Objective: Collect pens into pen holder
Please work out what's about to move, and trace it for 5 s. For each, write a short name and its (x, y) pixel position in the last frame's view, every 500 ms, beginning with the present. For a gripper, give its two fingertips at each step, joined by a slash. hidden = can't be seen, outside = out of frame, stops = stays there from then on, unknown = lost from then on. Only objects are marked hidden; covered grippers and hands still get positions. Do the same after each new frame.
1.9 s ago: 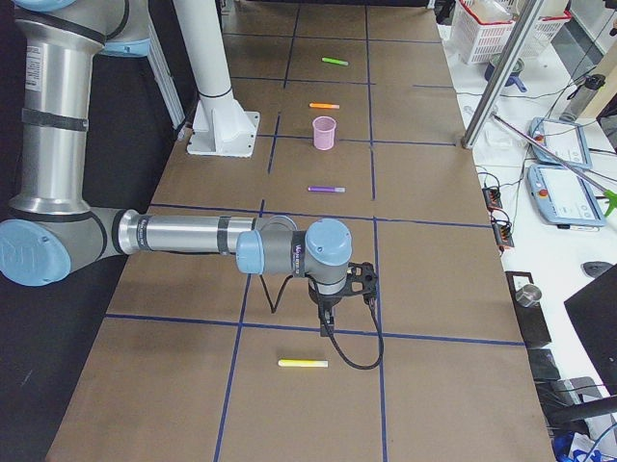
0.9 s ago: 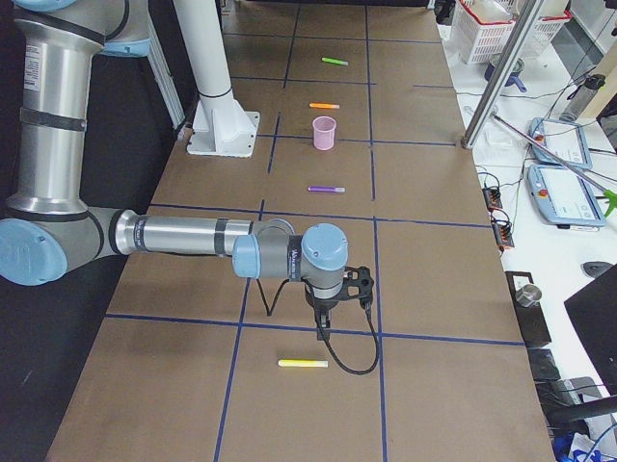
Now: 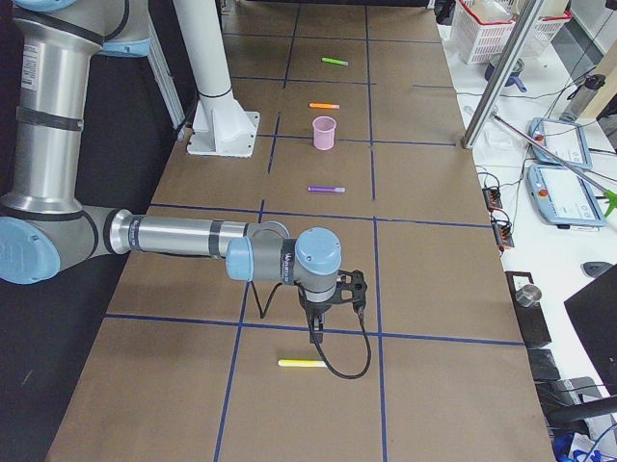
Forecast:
robot's left gripper: (344, 3)/(342, 12) (348, 18)/(346, 26) (351, 29)/(347, 37) (351, 33)/(347, 41) (350, 34)/(346, 42) (348, 41)/(343, 49) (349, 53)/(343, 60) (349, 58)/(342, 66) (348, 60)/(340, 68) (347, 60)/(339, 68) (344, 63)/(339, 69)
robot's right gripper: (314, 303)/(315, 337) (304, 317)/(303, 351) (303, 348)/(304, 382) stops

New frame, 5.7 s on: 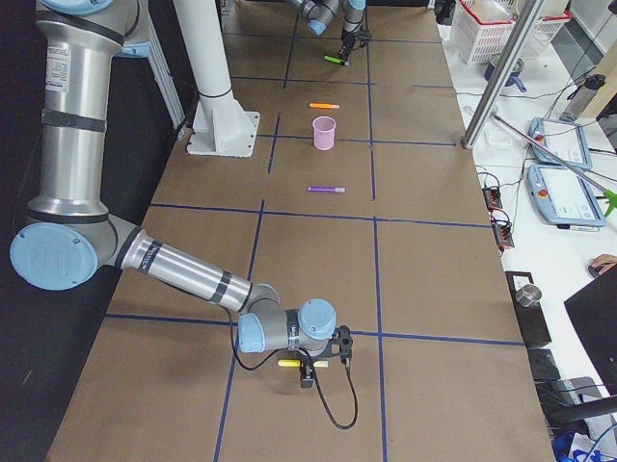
green highlighter pen: (336, 61) (343, 55) (351, 54) (364, 61) (366, 74) (358, 92) (352, 99) (343, 106) (337, 113) (331, 122) (326, 130)
robot's left gripper: (342, 67)/(341, 68) (346, 64)/(344, 65) (367, 57)/(365, 58) (380, 59)/(378, 61) (377, 74)/(376, 75) (369, 93)/(367, 94) (358, 99)/(356, 99) (347, 107)/(345, 108) (337, 120)/(335, 121) (335, 123)/(332, 124) (340, 115)/(328, 118)

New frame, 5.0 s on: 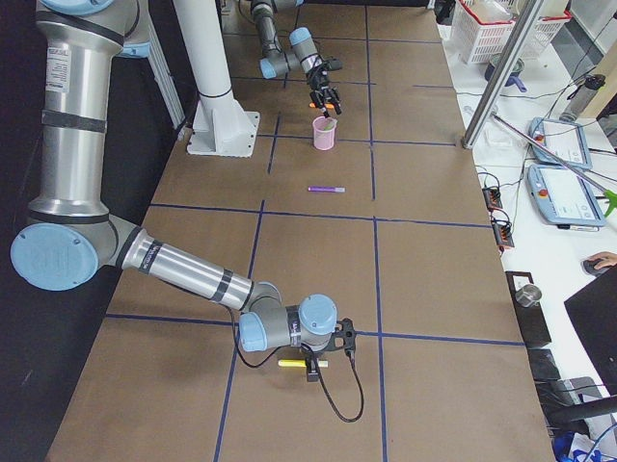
yellow highlighter pen: (303, 363) (303, 363) (303, 361) (303, 358) (307, 352) (322, 329) (336, 305) (346, 271) (355, 238) (358, 204) (359, 168)
robot's left gripper: (340, 115)/(328, 118) (352, 97)/(341, 103) (360, 82)/(353, 88) (365, 69)/(360, 75) (364, 68)/(360, 75) (353, 75)/(351, 83) (337, 88)/(334, 97) (332, 95)/(328, 106) (332, 99)/(328, 110) stops
robot's right gripper: (308, 340)/(310, 372) (308, 341)/(310, 372) (308, 344)/(309, 372) (307, 354)/(308, 364) (309, 354)/(309, 360) (322, 337)/(323, 343) (341, 304)/(342, 309) (355, 266)/(356, 271) (362, 237)/(363, 242) (363, 200)/(364, 205) (364, 166)/(365, 171)

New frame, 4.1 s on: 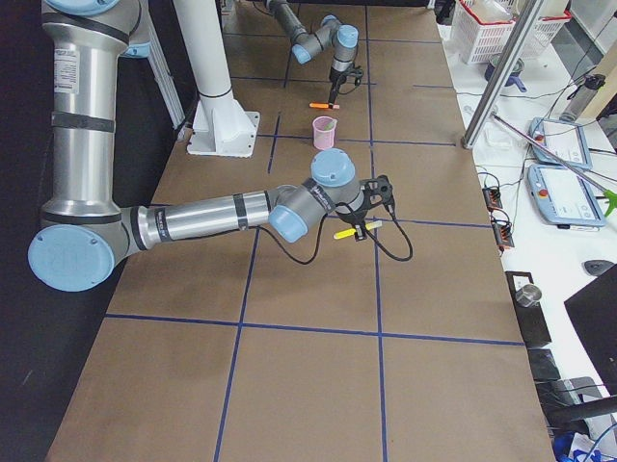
yellow highlighter pen: (358, 230) (358, 195) (360, 160) (355, 132) (346, 110) (338, 106) (331, 116) (329, 122) (326, 128) stops
robot's right gripper: (363, 227)/(364, 232) (364, 190)/(365, 195) (365, 155)/(366, 160) (368, 113)/(369, 117) (351, 99)/(352, 102) (338, 103)/(339, 106) (335, 113)/(336, 116) (333, 117)/(334, 122) (332, 107)/(336, 124) (339, 104)/(343, 121) (350, 120)/(354, 137)

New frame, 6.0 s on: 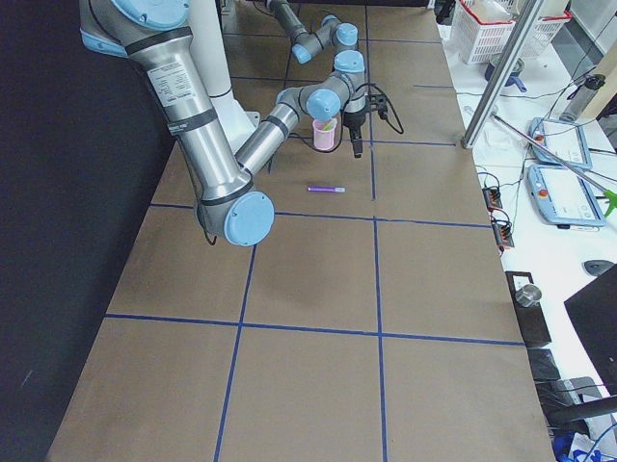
orange highlighter pen: hidden hidden hidden (358, 78) (357, 82) (353, 86) (348, 91) (342, 99) (333, 110) (329, 119) (326, 128)
robot's left gripper: (334, 108)/(334, 110) (342, 100)/(342, 102) (358, 83)/(357, 85) (368, 76)/(368, 77) (365, 79)/(365, 80) (363, 82)/(362, 82) (357, 88)/(357, 88) (345, 100)/(344, 100) (339, 108)/(338, 109) (335, 114)/(334, 115) (334, 113)/(331, 115)
robot's right gripper: (354, 139)/(358, 157) (351, 158)/(353, 176) (342, 175)/(344, 192) (336, 176)/(337, 193) stops

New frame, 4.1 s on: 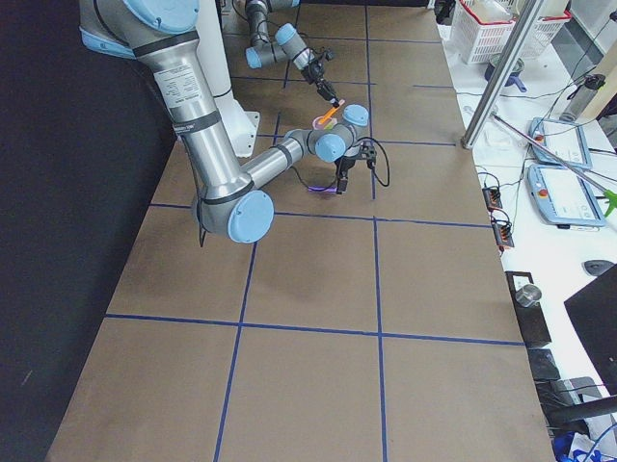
orange highlighter pen: (331, 113) (328, 122) (326, 128) (326, 129) (326, 129) (326, 129) (326, 129) hidden hidden hidden hidden
purple highlighter pen: (326, 190) (326, 190) (326, 190) (326, 190) (326, 189) (326, 187) (327, 183) (331, 175) (338, 166) (347, 157) (352, 151)
robot's left gripper: (338, 110)/(337, 111) (334, 114)/(333, 115) (334, 111)/(330, 114) (334, 105)/(330, 109) (347, 97)/(343, 102) (368, 71)/(367, 76) (376, 45)/(376, 50) (376, 25)/(373, 33) (367, 9)/(362, 17) outside/(346, 6) outside/(343, 2)
robot's right gripper: (337, 176)/(338, 194) (337, 176)/(338, 194) (338, 176)/(338, 193) (338, 176)/(337, 194) (337, 180)/(337, 193) (336, 186)/(336, 191) (337, 184)/(336, 187) (343, 172)/(343, 176) (352, 159)/(353, 162) (361, 148)/(362, 152) (367, 133)/(367, 135)

